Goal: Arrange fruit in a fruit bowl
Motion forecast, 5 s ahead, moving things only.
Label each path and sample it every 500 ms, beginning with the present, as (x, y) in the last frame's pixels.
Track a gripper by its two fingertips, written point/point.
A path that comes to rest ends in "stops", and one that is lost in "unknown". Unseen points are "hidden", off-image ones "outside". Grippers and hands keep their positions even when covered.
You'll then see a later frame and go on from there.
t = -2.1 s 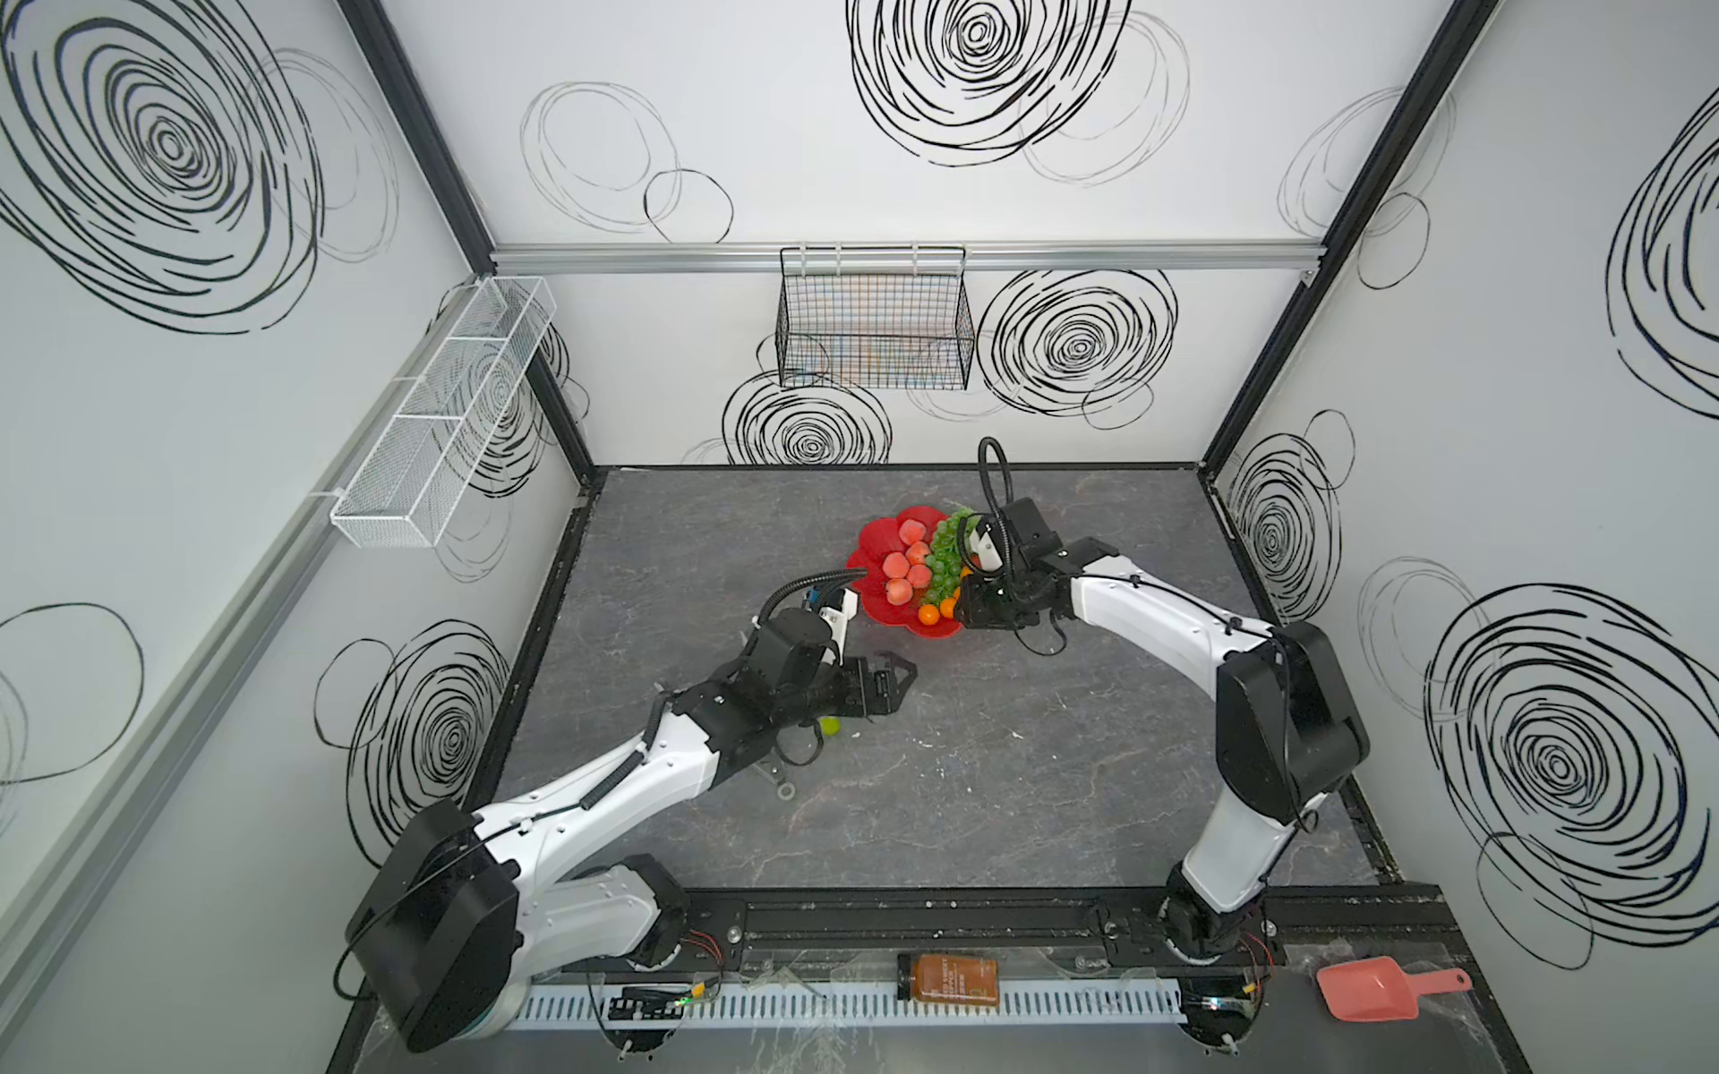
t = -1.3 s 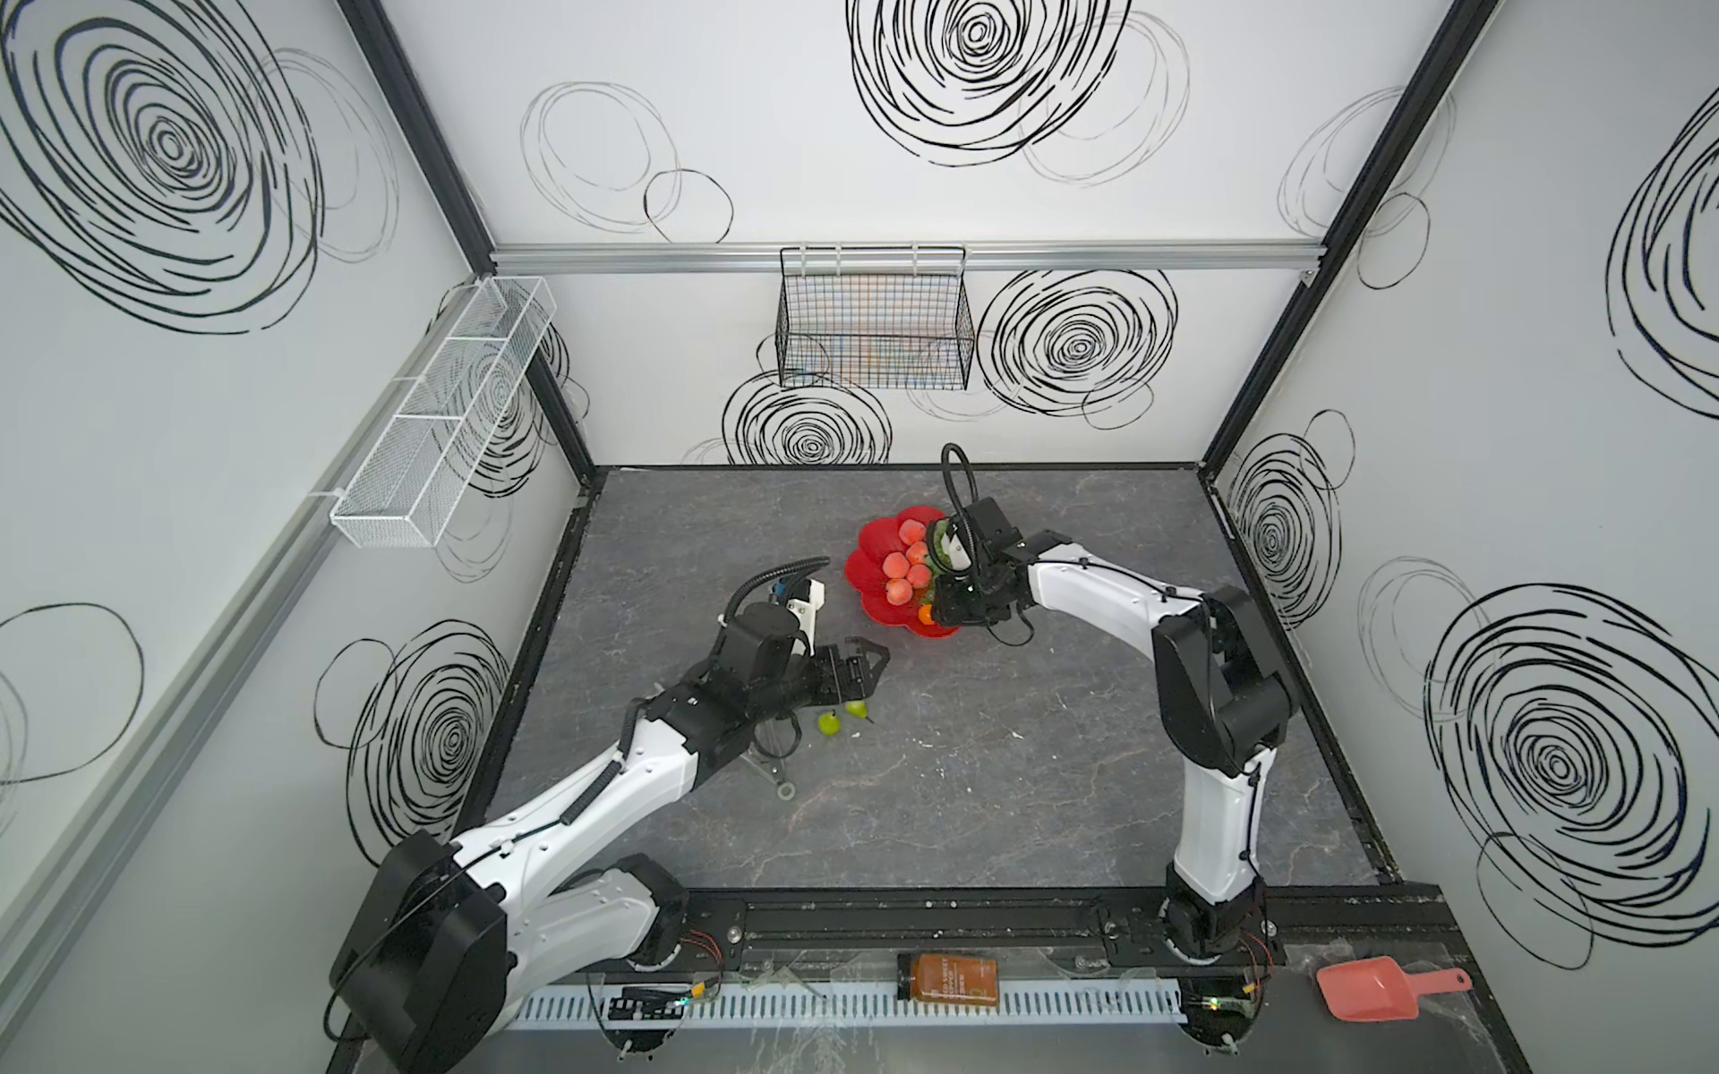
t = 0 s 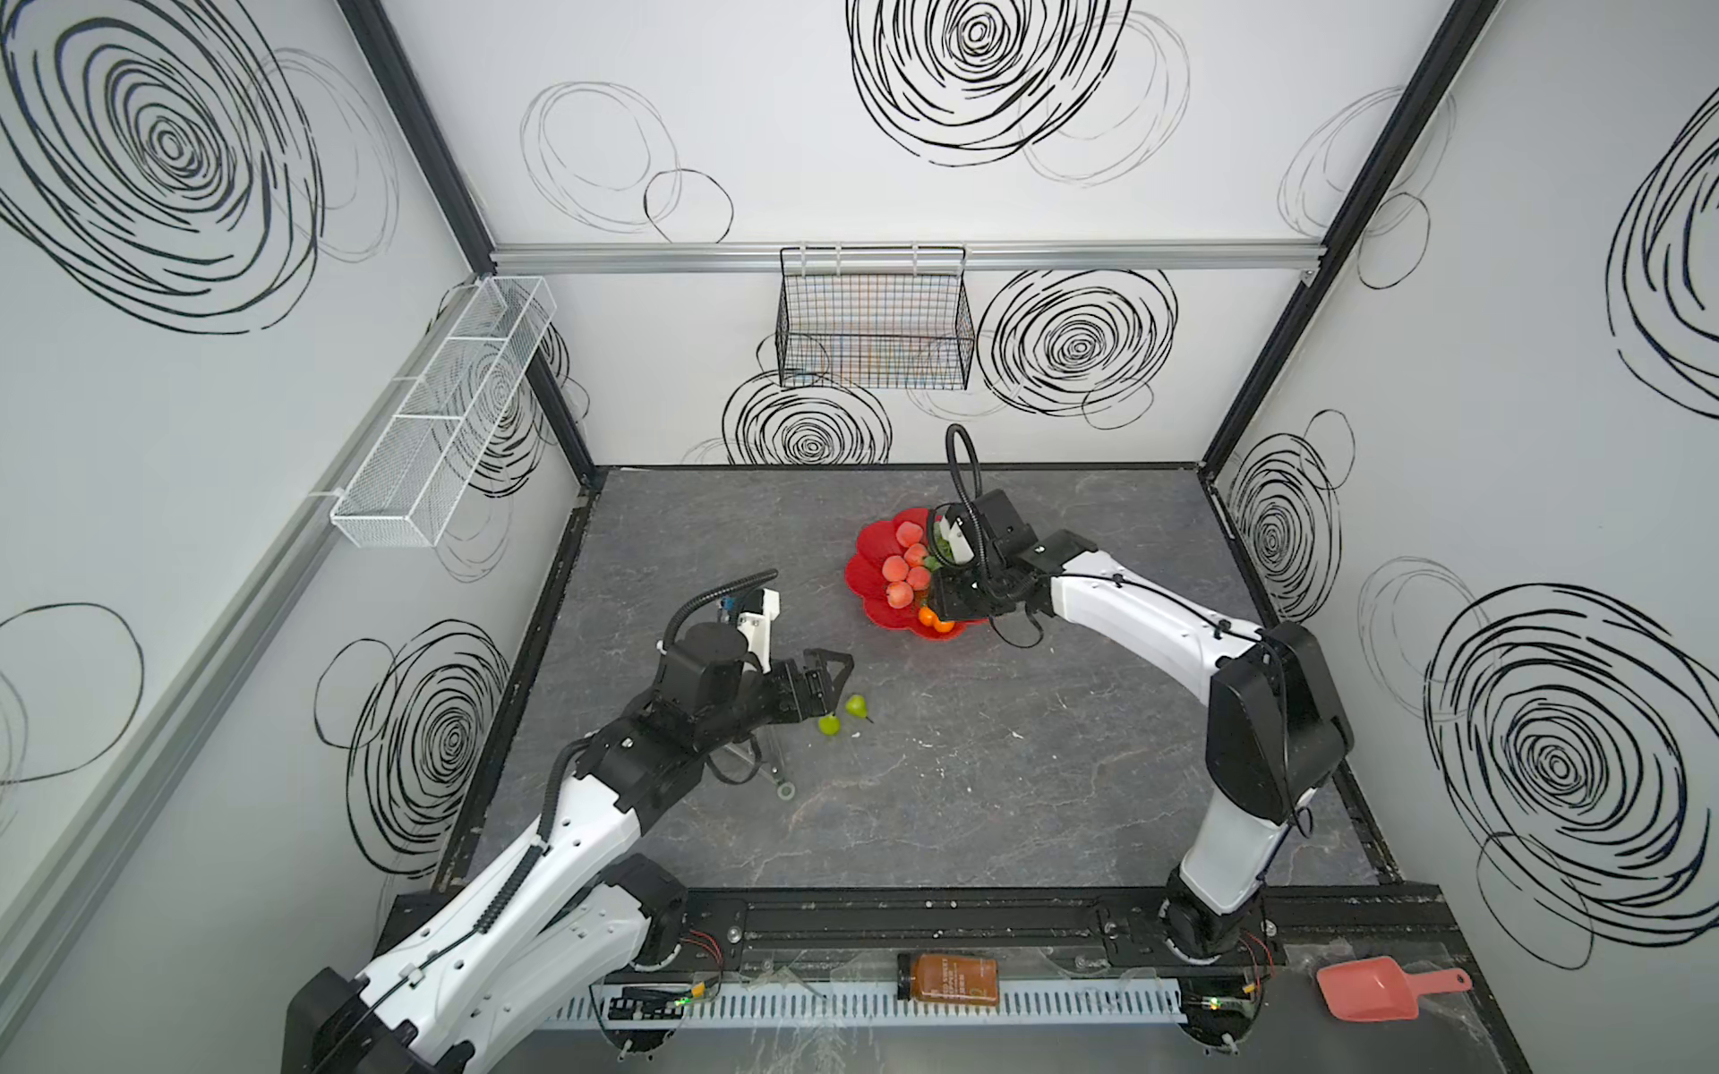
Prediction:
left gripper: (854, 661)/(835, 703) (826, 683)/(808, 723) (800, 701)/(784, 738) (800, 701)/(784, 738) (800, 701)/(784, 738) (800, 701)/(784, 738) (803, 701)/(787, 738) (826, 700)/(807, 737) (850, 692)/(829, 732) (856, 661)/(836, 702) (857, 647)/(841, 684)
right gripper: (932, 599)/(943, 620) (890, 651)/(902, 674) (851, 693)/(868, 717) (845, 696)/(861, 719) (841, 699)/(857, 720) (841, 701)/(857, 722) (846, 701)/(862, 722) (881, 669)/(895, 689) (915, 633)/(929, 651) (914, 613)/(927, 632) (899, 604)/(913, 622)

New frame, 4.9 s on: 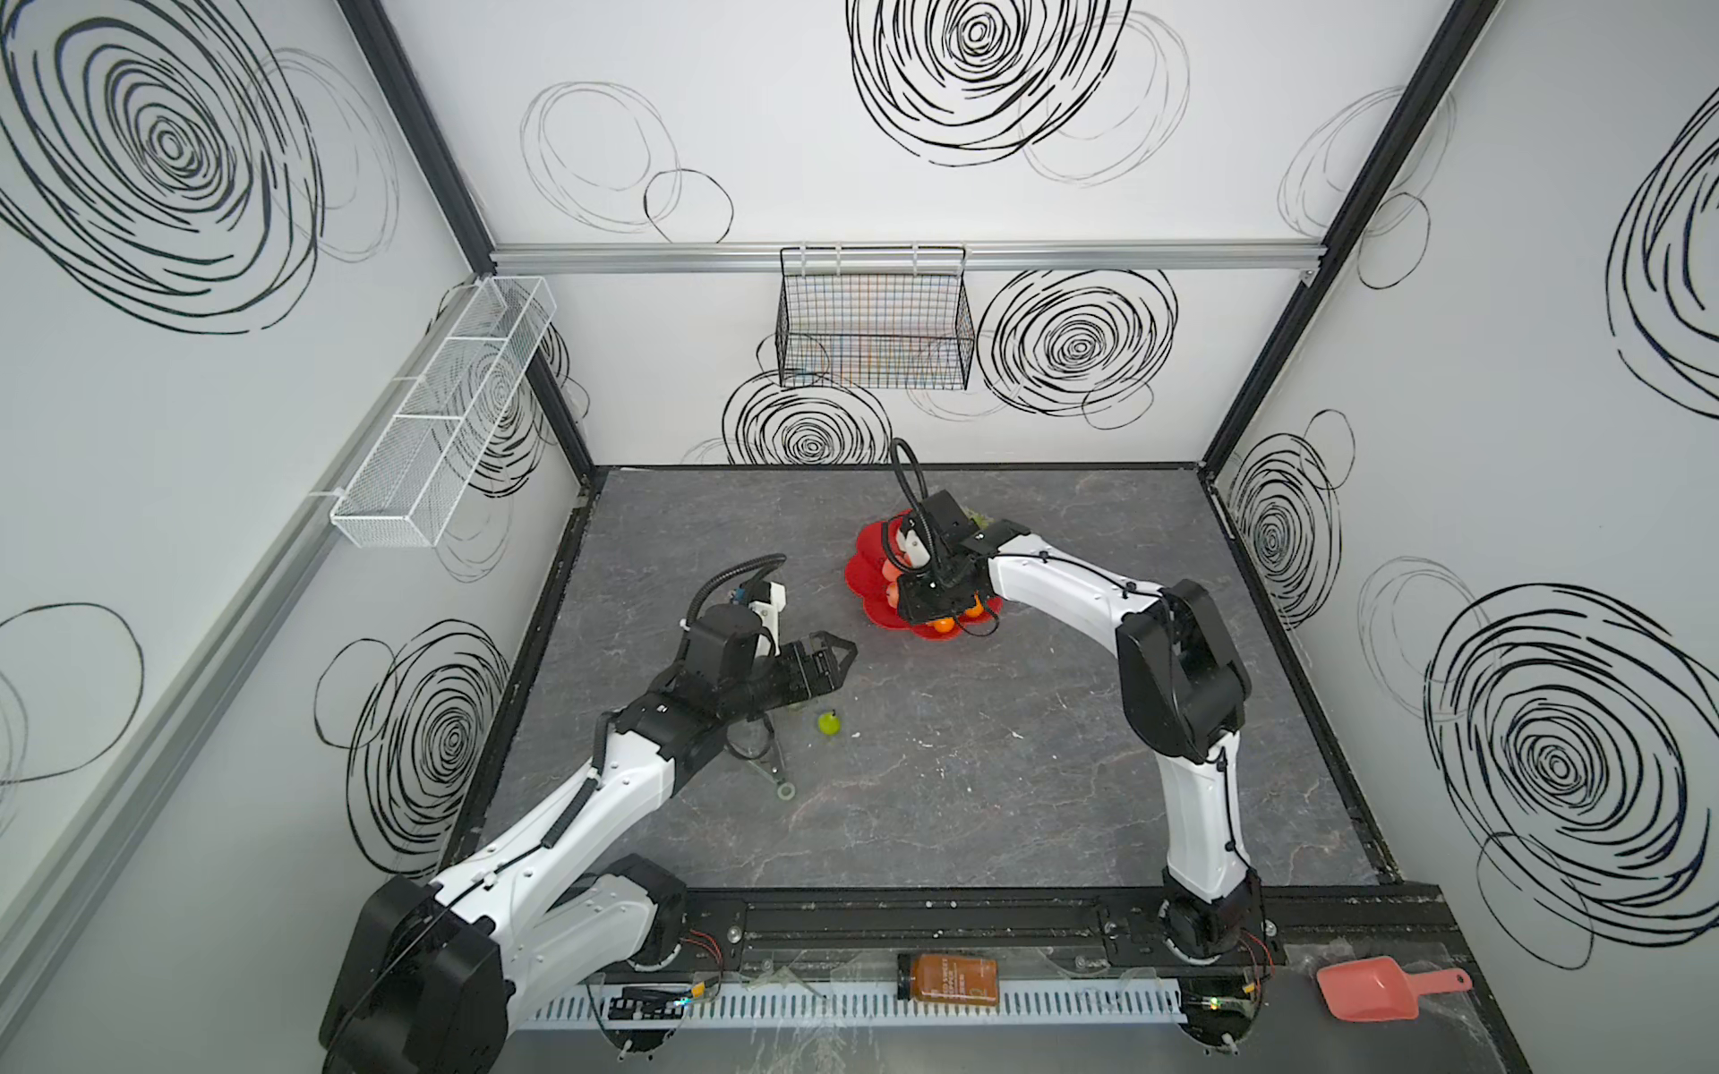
left gripper: (857, 647)/(841, 685) (857, 645)/(841, 682) (848, 642)/(832, 684) (825, 667)/(808, 710) (806, 679)/(791, 719) (790, 685)/(775, 722) (773, 692)/(759, 725) (767, 689)/(752, 723) (762, 684)/(745, 720) (757, 679)/(739, 717) (779, 687)/(760, 722)
right gripper: (900, 604)/(913, 623) (898, 602)/(913, 621) (899, 593)/(913, 614) (891, 627)/(907, 649) (869, 658)/(885, 680) (843, 686)/(859, 707) (817, 713)/(833, 735) stops

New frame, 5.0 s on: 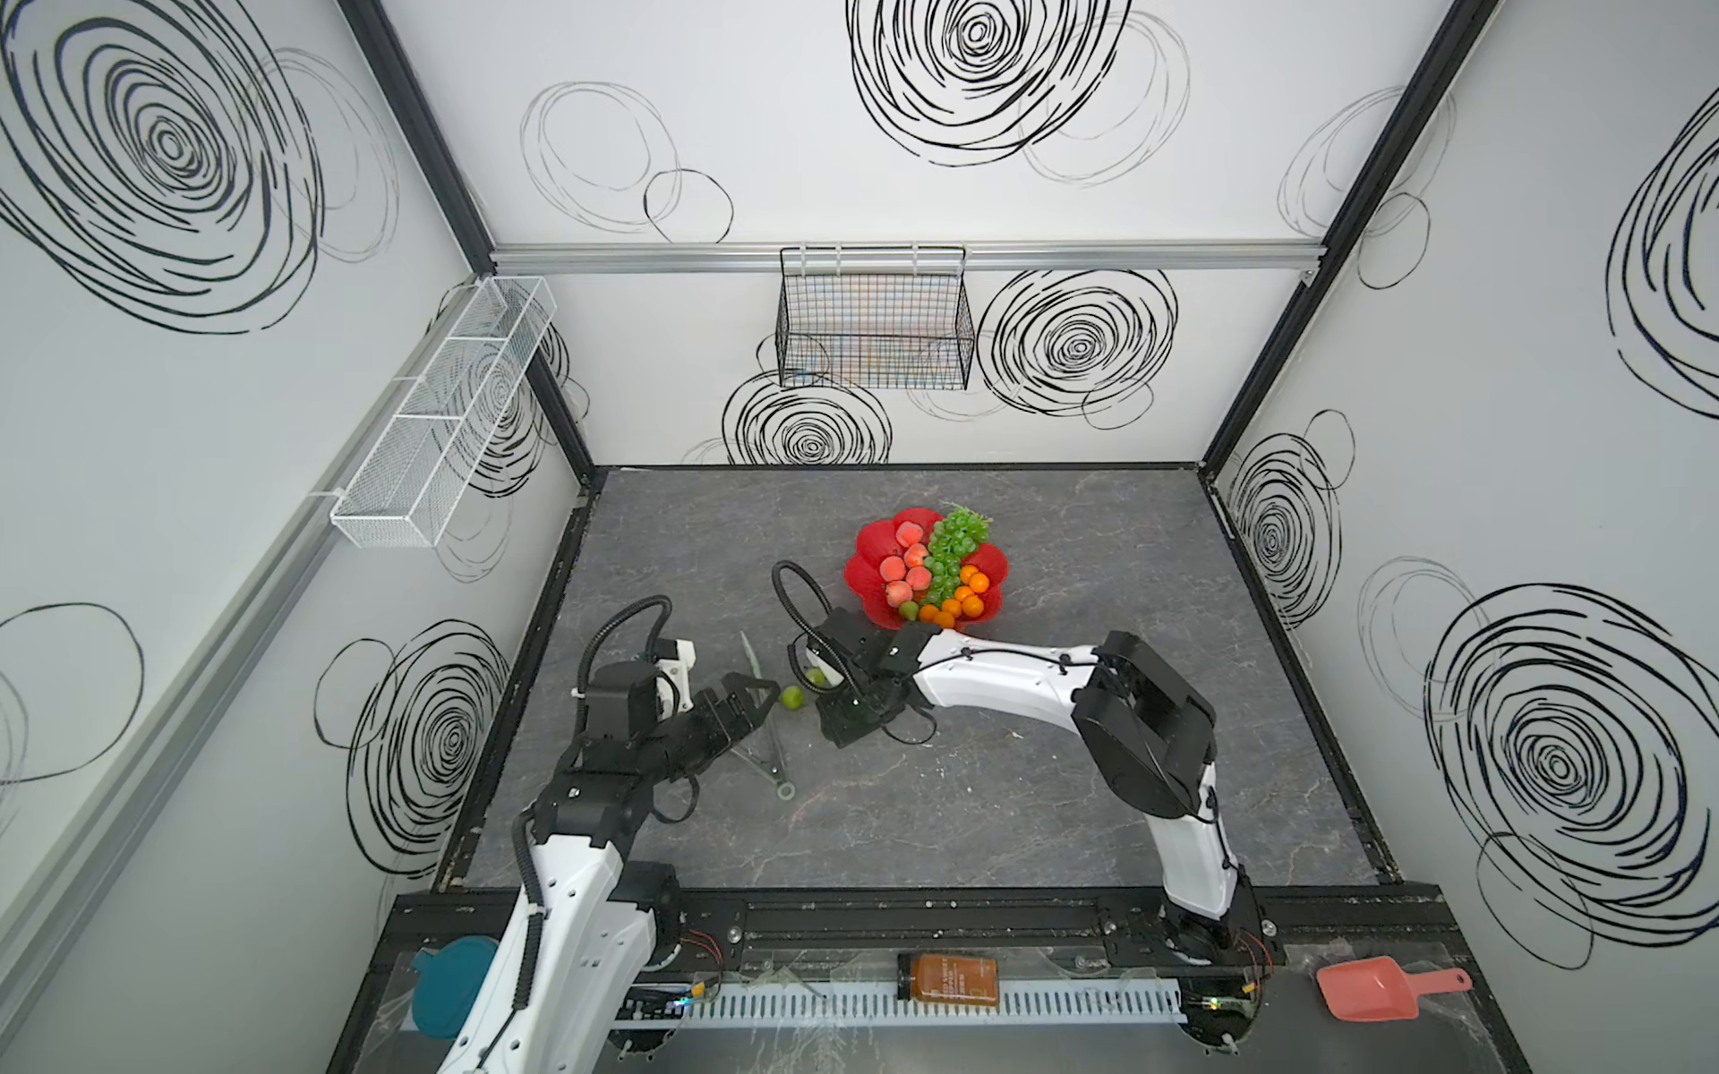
left gripper: (779, 687)/(760, 722) (817, 695)/(798, 730) (846, 685)/(827, 723) (833, 661)/(818, 702) (774, 656)/(763, 697) (750, 666)/(740, 703) (752, 666)/(741, 703) (752, 666)/(741, 703) (757, 669)/(746, 704) (787, 682)/(771, 717) (841, 693)/(822, 730)
right gripper: (822, 725)/(838, 746) (857, 706)/(873, 728) (892, 660)/(906, 681) (879, 659)/(895, 680) (832, 707)/(851, 729) (817, 718)/(836, 740) (815, 720)/(833, 741) (816, 722)/(833, 741) (819, 722)/(835, 741) (851, 714)/(865, 733) (908, 655)/(924, 674)

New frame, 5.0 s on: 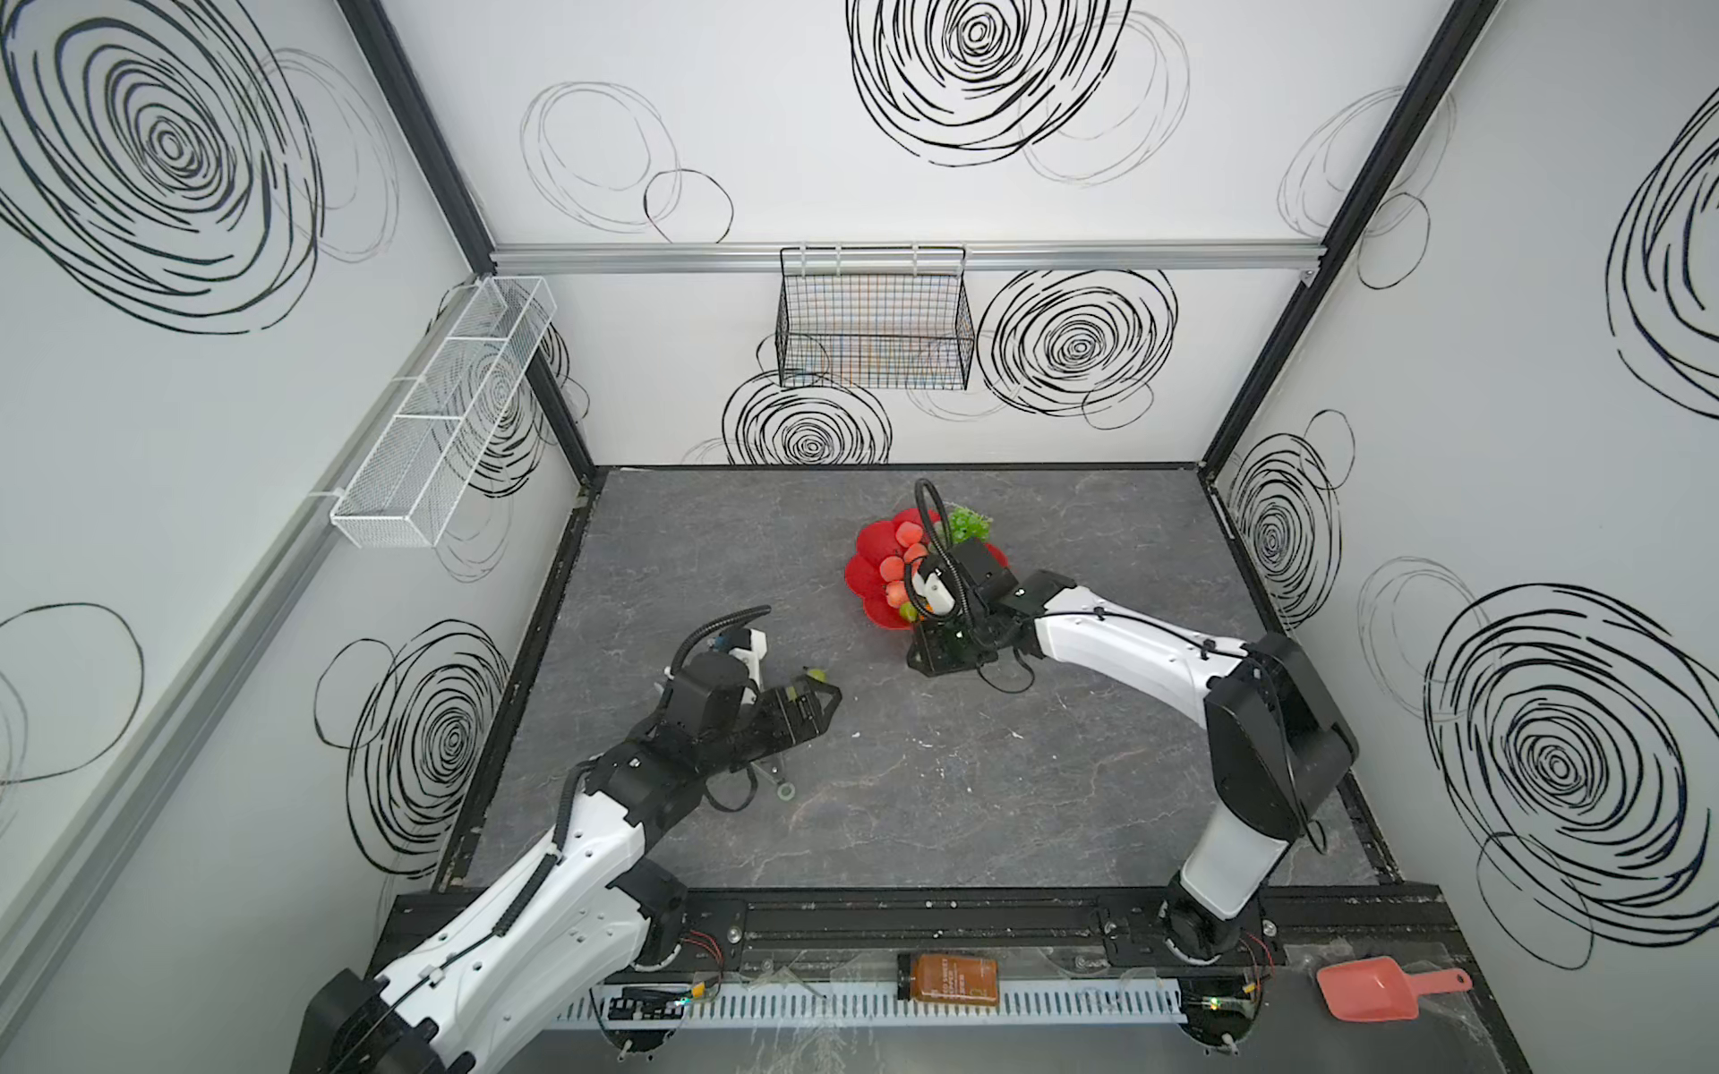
left gripper: (841, 693)/(822, 730) (876, 679)/(857, 717) (886, 658)/(870, 698) (886, 658)/(870, 698) (884, 661)/(865, 701) (825, 652)/(811, 695) (776, 655)/(765, 693) (757, 652)/(747, 687) (760, 658)/(747, 693) stops
right gripper: (908, 655)/(924, 674) (927, 628)/(943, 647) (913, 612)/(929, 631) (911, 609)/(929, 628) (911, 607)/(929, 626) (886, 631)/(902, 652) (835, 658)/(854, 677) (806, 661)/(827, 679) (800, 669)/(819, 685) (808, 674)/(826, 690) (817, 679)/(834, 695)

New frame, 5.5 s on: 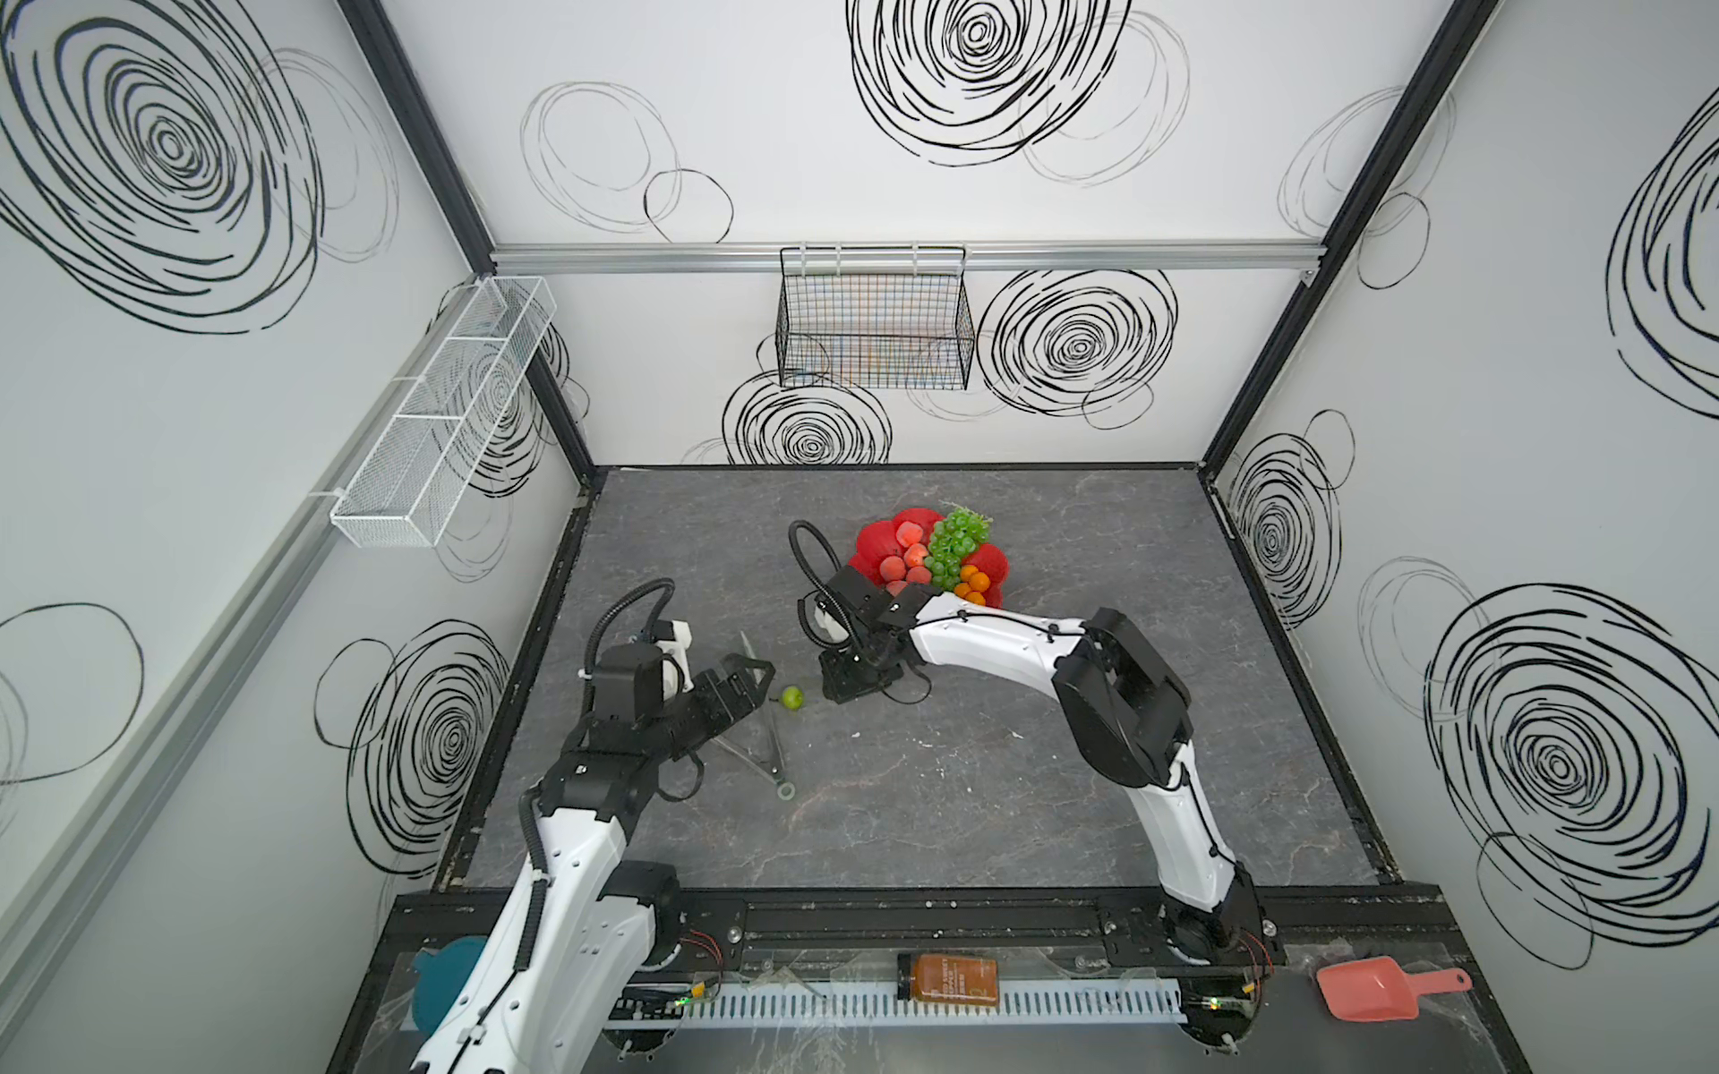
left gripper: (774, 666)/(760, 703) (816, 688)/(800, 728) (850, 688)/(834, 729) (870, 664)/(856, 702) (869, 647)/(856, 686) (866, 640)/(854, 682) (844, 640)/(833, 684) (808, 642)/(798, 687) (755, 655)/(747, 694) (728, 654)/(720, 692) (726, 652)/(718, 690)
right gripper: (825, 685)/(841, 701) (858, 689)/(874, 707) (895, 656)/(911, 674) (907, 615)/(923, 632) (895, 600)/(911, 616) (887, 598)/(905, 615) (882, 599)/(901, 619) (876, 599)/(894, 620) (822, 644)/(841, 665) (786, 671)/(807, 690) (774, 685)/(797, 701)

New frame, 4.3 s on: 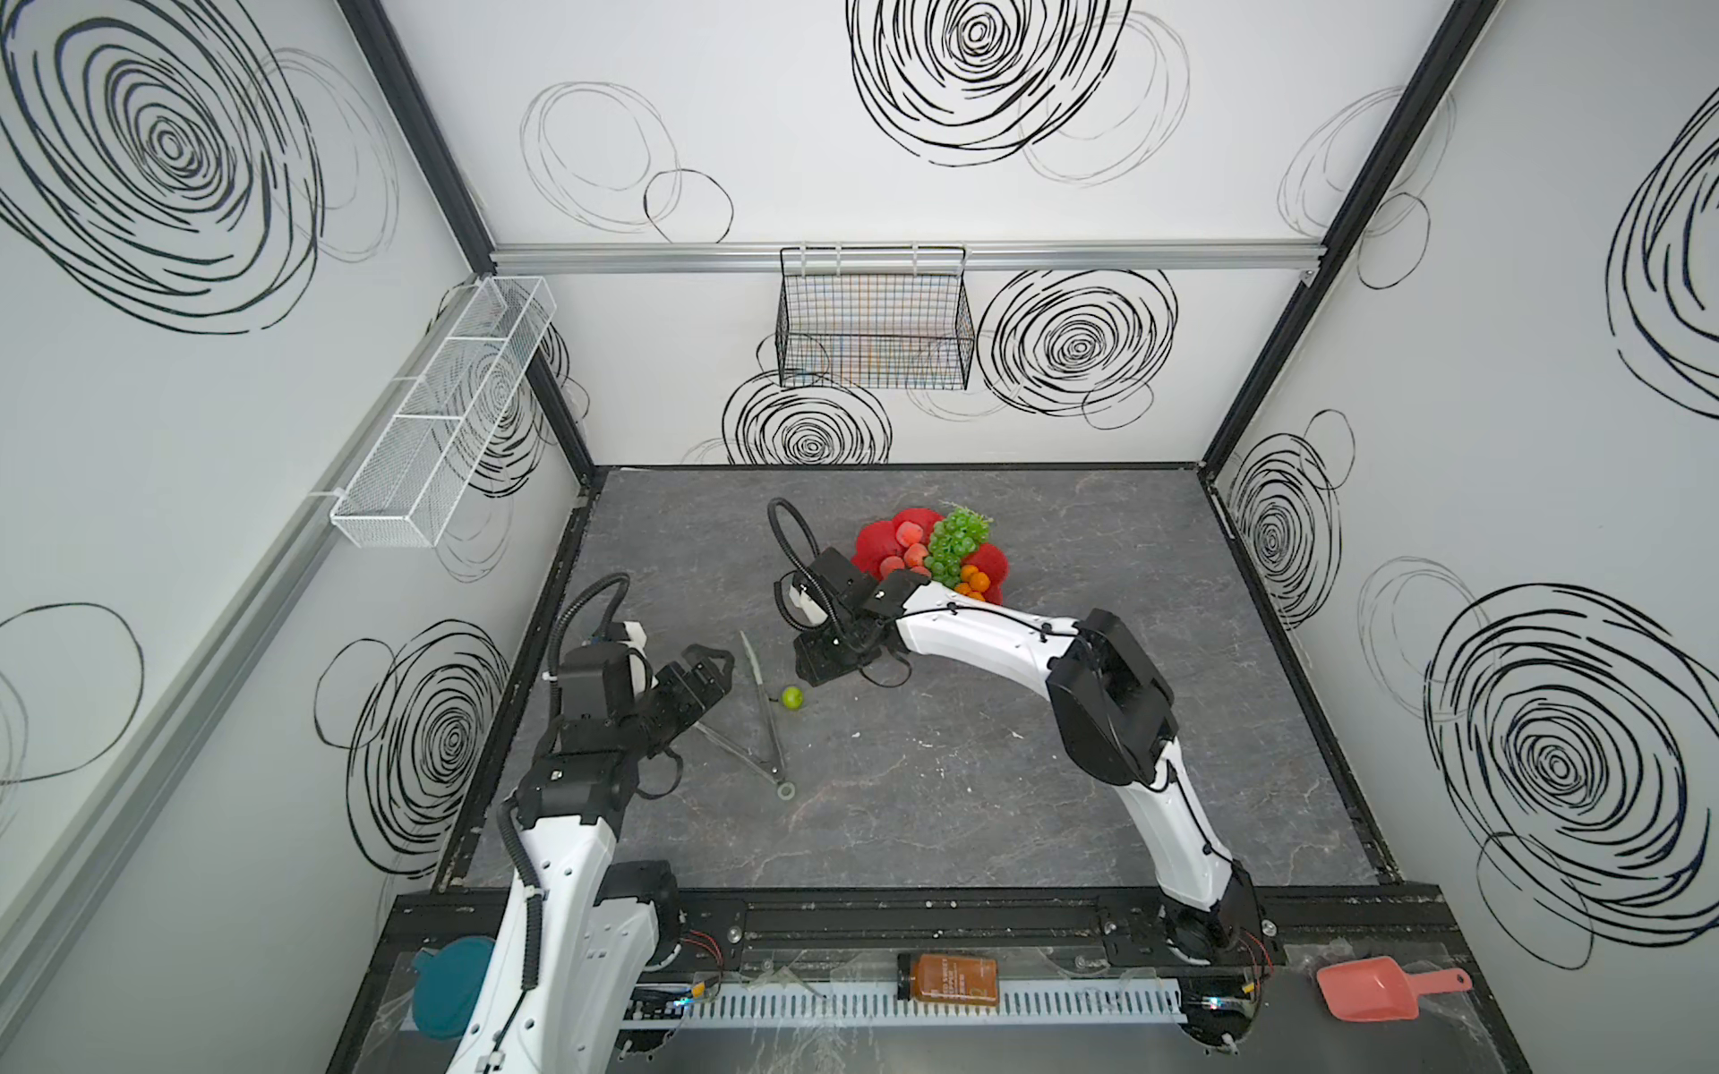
small green pear: (792, 698) (792, 698) hidden hidden hidden hidden hidden hidden (894, 612) stops
left gripper: (731, 655)/(722, 693) (725, 652)/(717, 690) (728, 652)/(720, 690) (738, 657)/(729, 695) (749, 662)/(739, 700) (769, 670)/(758, 707) (830, 690)/(814, 728) (847, 656)/(833, 695) (862, 625)/(849, 665) stops
right gripper: (795, 663)/(814, 685) (774, 682)/(798, 698) (774, 690)/(795, 706) (784, 698)/(804, 714) (795, 705)/(812, 722) (815, 707)/(831, 724) (876, 687)/(892, 706) (881, 640)/(898, 657) (887, 599)/(903, 615) stops

